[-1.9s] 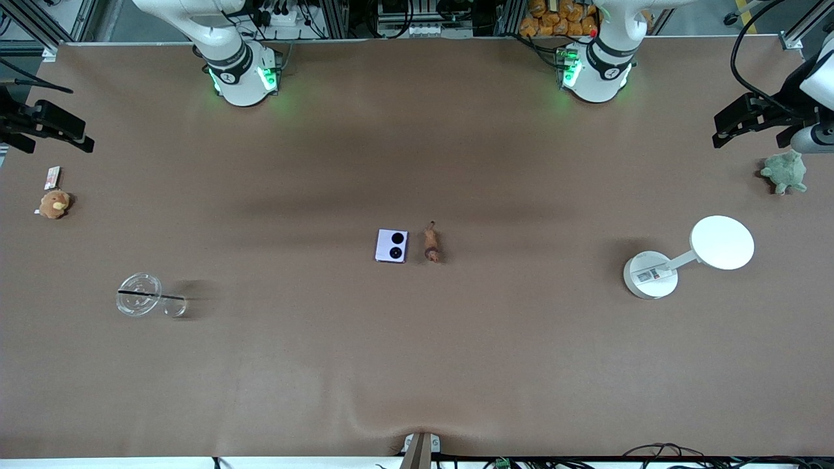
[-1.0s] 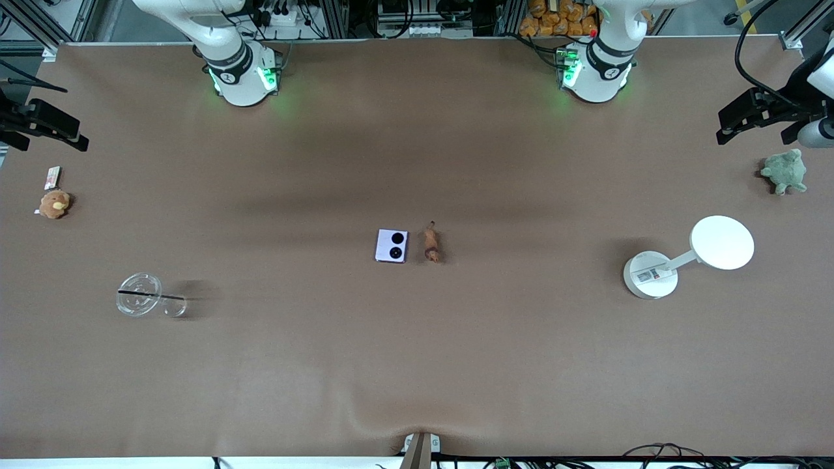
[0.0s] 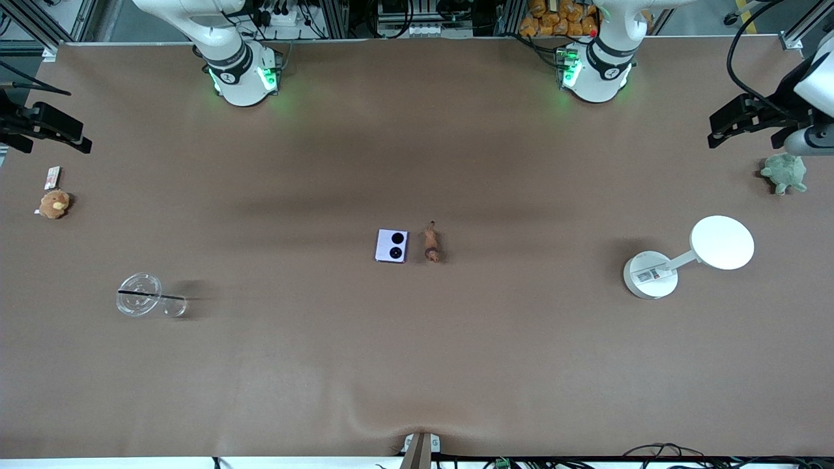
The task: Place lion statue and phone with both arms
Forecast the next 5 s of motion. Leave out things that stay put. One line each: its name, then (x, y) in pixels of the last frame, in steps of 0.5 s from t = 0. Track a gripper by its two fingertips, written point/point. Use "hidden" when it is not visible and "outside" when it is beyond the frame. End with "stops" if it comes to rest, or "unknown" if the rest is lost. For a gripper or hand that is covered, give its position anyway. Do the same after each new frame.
robot's left gripper: (712, 145)/(770, 144) (646, 168)/(701, 168) (563, 201)/(612, 200) (487, 228)/(530, 226) (430, 241)/(467, 238) (414, 249)/(447, 245) (427, 251)/(442, 250) (440, 261)/(453, 260) (506, 274)/(521, 274) (576, 278)/(592, 279) (606, 283)/(621, 285)
robot's right gripper: (34, 148)/(88, 148) (35, 149)/(90, 149) (44, 157)/(97, 156) (52, 165)/(104, 165) (52, 166)/(104, 165) (54, 166)/(106, 165) (61, 175)/(112, 174) (70, 178)/(120, 179) (100, 187)/(149, 187) (210, 219)/(254, 211) (317, 250)/(357, 247)

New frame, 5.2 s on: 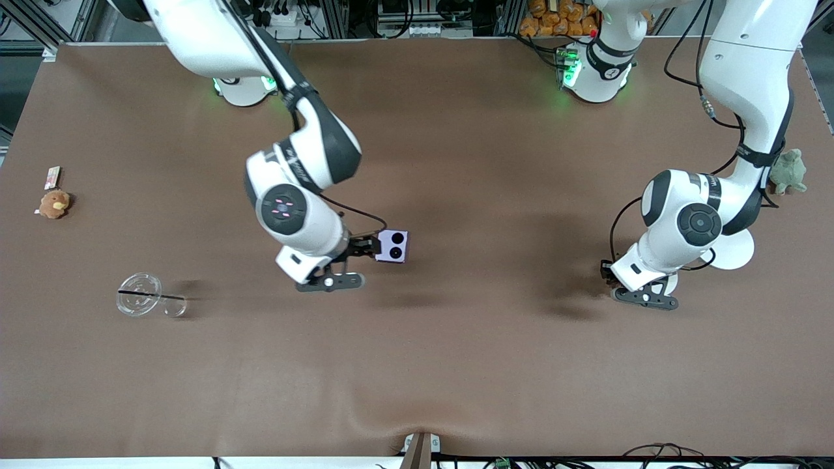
lavender flip phone: (391, 245) (391, 245) (391, 245) (391, 245) (391, 245) (383, 248) (357, 260) (331, 271) (262, 288) (219, 297) (216, 298)
robot's left gripper: (609, 282)/(624, 285) (605, 279)/(618, 281) (600, 276)/(620, 280) (585, 276)/(621, 284) (594, 270)/(633, 278) (627, 258)/(673, 265) (679, 243)/(736, 247) (697, 203)/(761, 207) (695, 148)/(753, 151) (689, 130)/(747, 132) (693, 134)/(750, 135)
robot's right gripper: (333, 256)/(371, 252) (354, 255)/(389, 253) (365, 251)/(399, 252) (370, 248)/(403, 249) (371, 247)/(404, 249) (373, 248)/(405, 249) (378, 248)/(406, 248) (337, 268)/(367, 270) (245, 293)/(278, 296) (190, 300)/(221, 300) (203, 302)/(233, 301)

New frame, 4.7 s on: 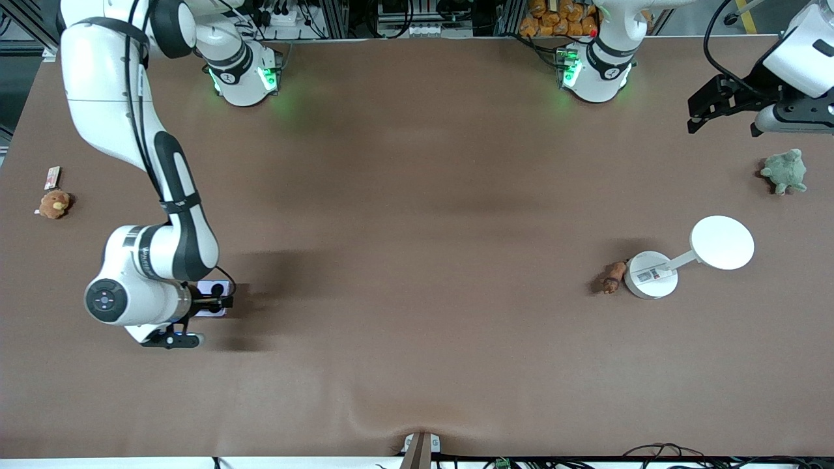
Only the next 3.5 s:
robot's right gripper: (197, 302)/(227, 302) (203, 302)/(233, 301) (201, 309)/(233, 309) (191, 317)/(227, 317) (134, 291)/(177, 290) (55, 213)/(105, 213) (69, 181)/(119, 179) (65, 178)/(116, 176)

